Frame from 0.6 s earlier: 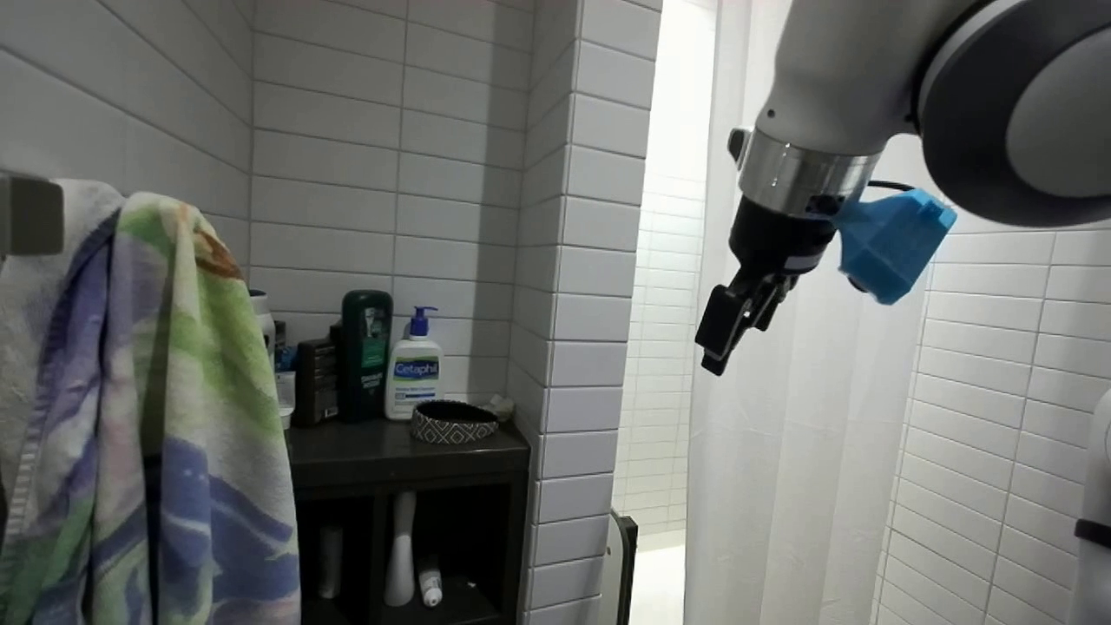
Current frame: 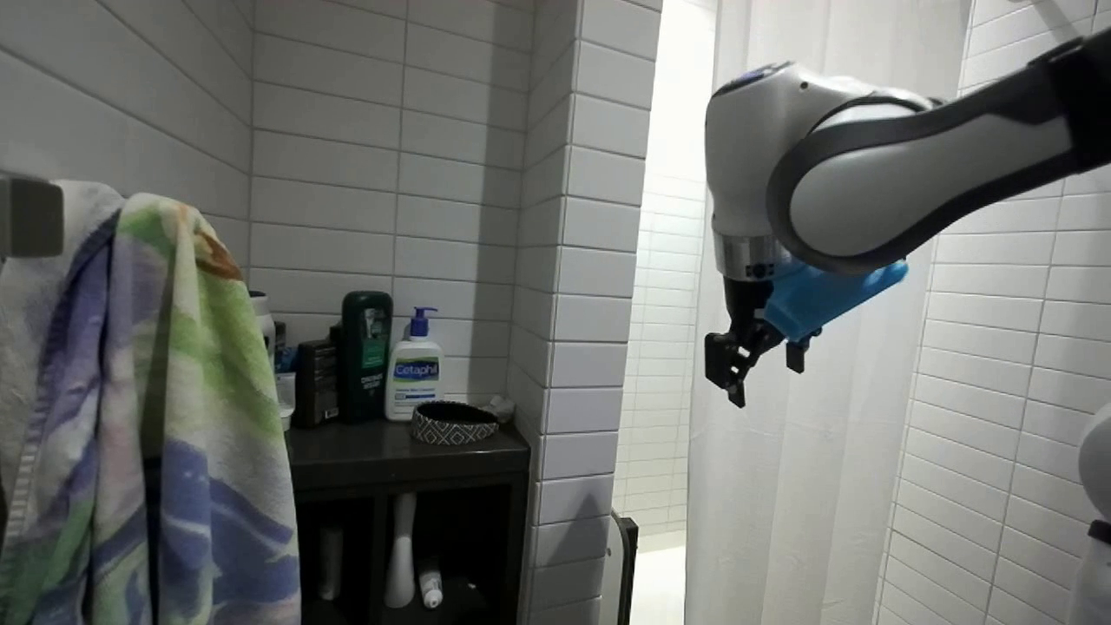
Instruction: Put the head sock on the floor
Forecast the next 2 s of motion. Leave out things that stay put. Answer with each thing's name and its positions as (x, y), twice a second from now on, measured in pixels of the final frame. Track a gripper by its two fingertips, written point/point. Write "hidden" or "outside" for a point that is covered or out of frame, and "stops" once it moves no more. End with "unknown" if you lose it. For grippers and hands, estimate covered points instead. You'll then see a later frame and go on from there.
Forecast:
gripper: (790, 370)/(737, 402) (836, 408)/(776, 425) (840, 420)/(775, 423) (821, 400)/(758, 400) (821, 400)/(758, 400)

